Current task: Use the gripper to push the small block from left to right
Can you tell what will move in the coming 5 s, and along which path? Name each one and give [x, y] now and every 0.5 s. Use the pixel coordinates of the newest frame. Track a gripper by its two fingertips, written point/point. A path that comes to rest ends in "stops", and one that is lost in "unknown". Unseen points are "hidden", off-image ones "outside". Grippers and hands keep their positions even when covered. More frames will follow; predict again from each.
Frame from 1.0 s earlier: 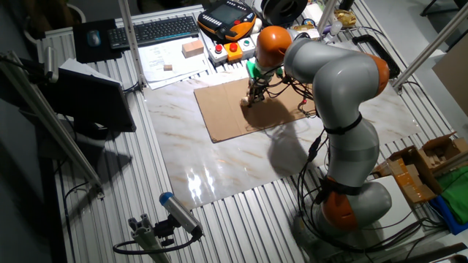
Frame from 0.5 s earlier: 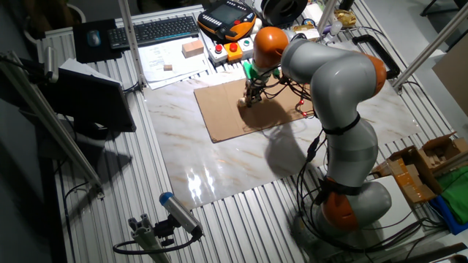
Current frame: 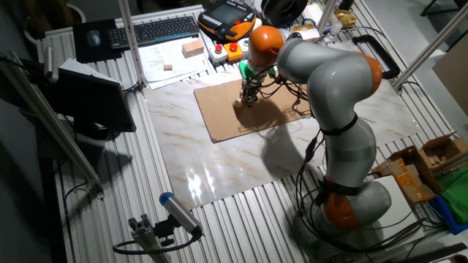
small light wooden block: [238, 104] [235, 104] [232, 105] [229, 106] [226, 107] [223, 108] [222, 108] [220, 109] [218, 109] [216, 109] [214, 110]
small brown wooden block: [245, 102] [242, 103] [239, 103] [236, 105] [233, 105] [230, 106] [228, 107] [226, 107] [225, 107] stops
gripper: [244, 95]/[246, 101] [241, 97]/[243, 102] [238, 98]/[240, 103] [236, 98]/[237, 104] [233, 99]/[234, 105] [230, 100]/[232, 105] [229, 100]/[230, 105] [227, 100]/[229, 106] [225, 101]/[227, 106] [223, 102]/[224, 108] [221, 103]/[223, 109]

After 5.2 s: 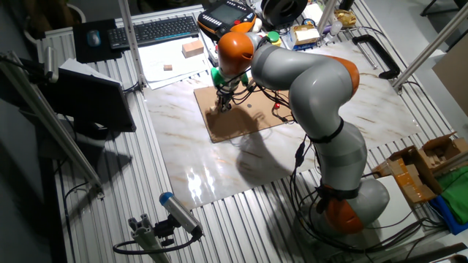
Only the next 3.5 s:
gripper: [221, 103]/[222, 109] [221, 103]/[223, 109] [222, 103]/[224, 109] [222, 100]/[225, 110] [228, 91]/[234, 105] [238, 92]/[243, 98] [252, 91]/[253, 91] [257, 93]/[257, 93]

